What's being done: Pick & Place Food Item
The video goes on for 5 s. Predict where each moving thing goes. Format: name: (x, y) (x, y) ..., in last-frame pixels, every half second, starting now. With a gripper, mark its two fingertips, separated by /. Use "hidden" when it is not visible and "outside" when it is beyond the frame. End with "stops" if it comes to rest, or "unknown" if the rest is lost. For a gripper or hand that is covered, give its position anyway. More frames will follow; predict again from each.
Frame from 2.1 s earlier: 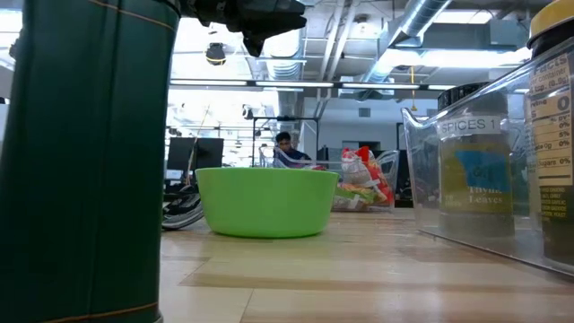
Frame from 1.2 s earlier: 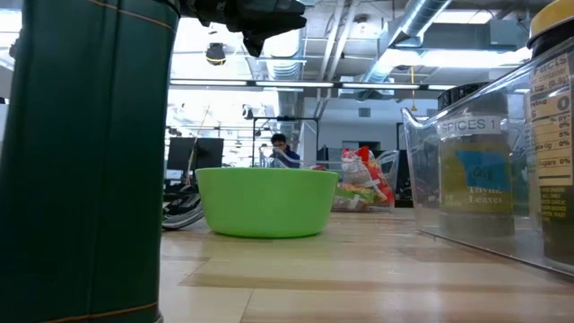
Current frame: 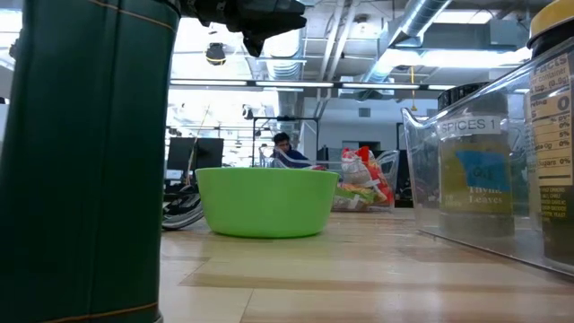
robot's left gripper: (307, 14)/(306, 3) (293, 38)/(291, 26) (189, 58)/(183, 45) (150, 89)/(152, 89) (122, 113)/(125, 115) (108, 143)/(111, 145) (113, 147)/(124, 148) (110, 148)/(127, 148) (113, 160)/(130, 159) (107, 167)/(122, 166) (82, 169)/(94, 169)
robot's right gripper: outside outside outside/(429, 2) (415, 11)/(418, 16) (408, 19)/(412, 23) (401, 30)/(405, 34) (401, 30)/(405, 34) (402, 31)/(405, 33) (394, 41)/(398, 42) (391, 47)/(395, 48) (391, 47)/(395, 48)

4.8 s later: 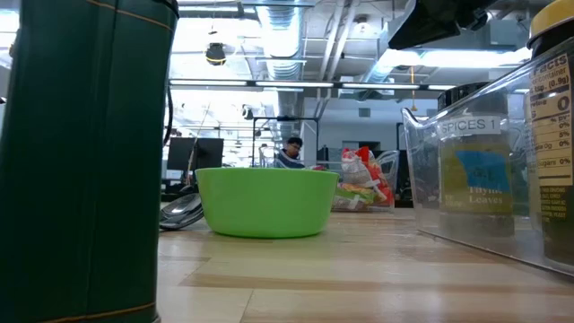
blue ramen noodle packet: hidden hidden hidden hidden hidden hidden (161, 188) (210, 169) (208, 197) stops
robot's left gripper: (96, 169)/(110, 168) (81, 184)/(93, 184) (93, 184)/(107, 184) (106, 181)/(124, 179) (115, 177)/(123, 176) (121, 175)/(121, 175) (163, 162)/(163, 162) (204, 124)/(204, 124) (214, 97)/(214, 97) (184, 147)/(185, 145) (182, 153)/(185, 146)

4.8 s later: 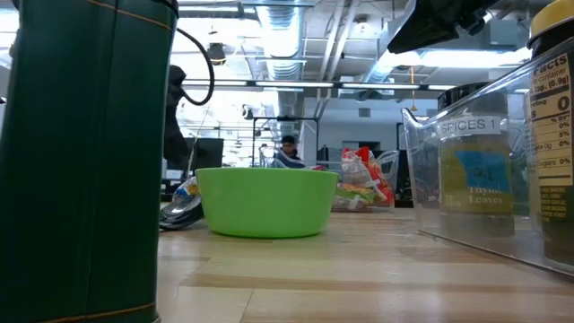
blue ramen noodle packet: (208, 197) (208, 197) (208, 197) (208, 197) (211, 196) (213, 196) (216, 194) (236, 178) (241, 146) (246, 114) (251, 83)
robot's left gripper: (180, 153)/(187, 146) (182, 152)/(181, 147) (178, 167)/(175, 165) (174, 184)/(168, 186) (179, 195)/(174, 198) (181, 191)/(180, 192) (189, 184)/(188, 184) (212, 151)/(212, 151) (229, 111)/(229, 111) (234, 50)/(234, 49) (242, 24)/(242, 24)

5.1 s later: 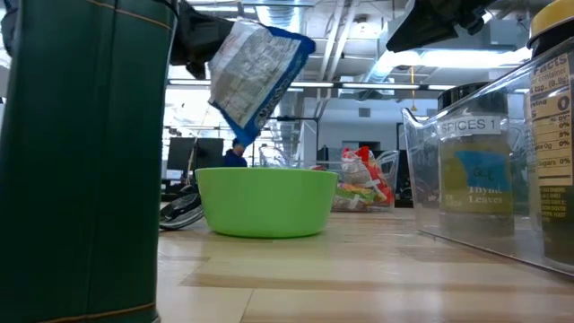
blue ramen noodle packet: (257, 78) (308, 105) (307, 109) stops
robot's left gripper: (250, 21)/(250, 21) (297, 50)/(297, 50) (299, 56)/(299, 56) stops
robot's right gripper: (388, 50)/(392, 51) (389, 51)/(392, 53) (380, 95)/(383, 94) (365, 86)/(365, 90) (371, 94)/(370, 100) (365, 92)/(364, 102) (350, 74)/(346, 88) (347, 79)/(345, 89) (344, 86)/(344, 95) stops

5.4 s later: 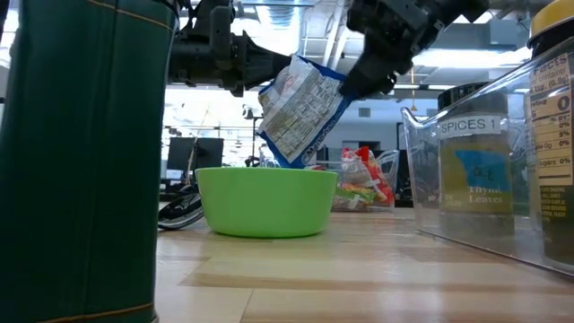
blue ramen noodle packet: (304, 111) (306, 110) (306, 110) (313, 109) (320, 99) (323, 92) (323, 90) (314, 109) (313, 135) (318, 149) (325, 159)
robot's left gripper: (298, 56)/(299, 56) (298, 56)/(299, 55) (298, 57)/(299, 55) (280, 53)/(281, 43) (269, 42)/(269, 33) (269, 42)/(269, 34) (270, 40)/(269, 32) (270, 43)/(270, 36) stops
robot's right gripper: (341, 95)/(340, 103) (337, 93)/(337, 96) (337, 95)/(337, 95) (337, 96)/(337, 96) (339, 67)/(339, 67) (334, 72)/(334, 72) (336, 73)/(336, 73) (326, 87)/(326, 87) (317, 118)/(317, 118) (331, 132)/(331, 132) (344, 145)/(344, 145)

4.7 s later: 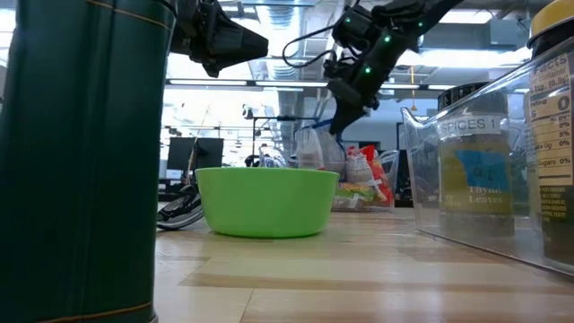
blue ramen noodle packet: (320, 153) (329, 162) (338, 164) (341, 164) stops
robot's left gripper: (269, 44)/(270, 37) (269, 45)/(270, 37) (269, 45)/(270, 37) (269, 45)/(270, 38) (269, 45)/(270, 38) (269, 48)/(269, 41) (269, 49)/(269, 41) (254, 88)/(254, 81) (231, 123)/(230, 118) stops
robot's right gripper: (332, 135)/(332, 135) (347, 147)/(347, 147) (359, 152)/(360, 153) (362, 150)/(366, 153) (335, 125)/(338, 128) (335, 137)/(336, 137) (338, 145)/(338, 145) (337, 143)/(337, 143) (337, 96)/(337, 96) (366, 102)/(366, 102) (362, 85)/(362, 85)

